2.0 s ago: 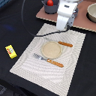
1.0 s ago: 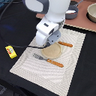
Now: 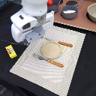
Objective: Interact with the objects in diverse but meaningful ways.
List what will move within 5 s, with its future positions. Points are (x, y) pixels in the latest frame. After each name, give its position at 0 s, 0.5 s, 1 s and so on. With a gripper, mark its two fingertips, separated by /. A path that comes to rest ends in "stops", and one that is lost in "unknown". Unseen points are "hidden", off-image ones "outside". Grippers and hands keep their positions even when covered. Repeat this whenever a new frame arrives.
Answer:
yellow box: (11, 52) (11, 52) (11, 52) (11, 52) (11, 52) (11, 52) (10, 52) (9, 53) stops
gripper: (29, 42)/(41, 36) (20, 45)/(34, 39) (11, 48)/(27, 43) (7, 50)/(22, 45) (4, 51)/(19, 46) (1, 51)/(15, 47) (3, 51)/(14, 48) (10, 50)/(12, 49) (15, 49)/(15, 49) (12, 45)/(16, 44) (4, 41)/(18, 37)

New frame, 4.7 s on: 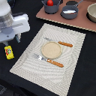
yellow box: (9, 53) (9, 53) (9, 53) (9, 53) (9, 53) (9, 53) (20, 49) (29, 45) (35, 44) (40, 43) (44, 44)
gripper: (9, 42)/(16, 40) (3, 42)/(18, 38) (2, 48)/(16, 45) (0, 52)/(14, 48) (1, 52)/(13, 49) (5, 51)/(11, 50) (15, 46)/(21, 44) (24, 43)/(30, 41) (35, 38)/(41, 35) (38, 38)/(44, 35) (38, 42)/(44, 39)

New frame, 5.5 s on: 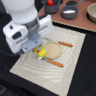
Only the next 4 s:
yellow box: (40, 51) (36, 56) (35, 63) (39, 69) (43, 72) stops
gripper: (34, 49)/(39, 46) (29, 56)/(33, 51) (28, 64)/(32, 58) (33, 69)/(37, 64) (38, 73)/(42, 68) (39, 77)/(48, 64) (45, 68)/(54, 53) (55, 58)/(60, 44) unknown

